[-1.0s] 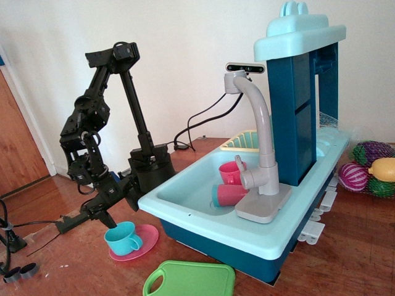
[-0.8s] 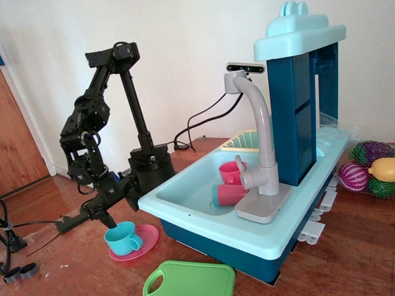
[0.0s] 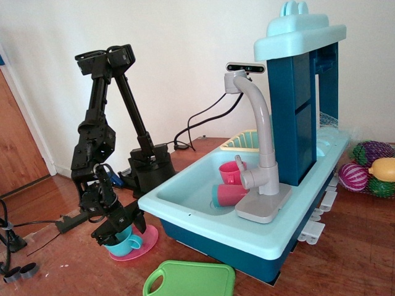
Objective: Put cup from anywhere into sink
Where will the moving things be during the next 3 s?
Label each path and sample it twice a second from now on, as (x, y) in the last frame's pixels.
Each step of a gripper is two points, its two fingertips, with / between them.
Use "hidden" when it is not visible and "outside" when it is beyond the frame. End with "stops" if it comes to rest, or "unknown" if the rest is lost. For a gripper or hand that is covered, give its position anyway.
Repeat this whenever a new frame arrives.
blue plastic cup: (122, 240) (120, 241) (118, 237) (107, 207) (117, 182) (152, 179) (186, 177)
black robot gripper: (120, 246)/(143, 233) (123, 239)/(137, 232) (123, 232)/(130, 229) (111, 200)/(119, 197) (119, 173)/(128, 169) (154, 172)/(162, 168) (189, 171)/(196, 167)

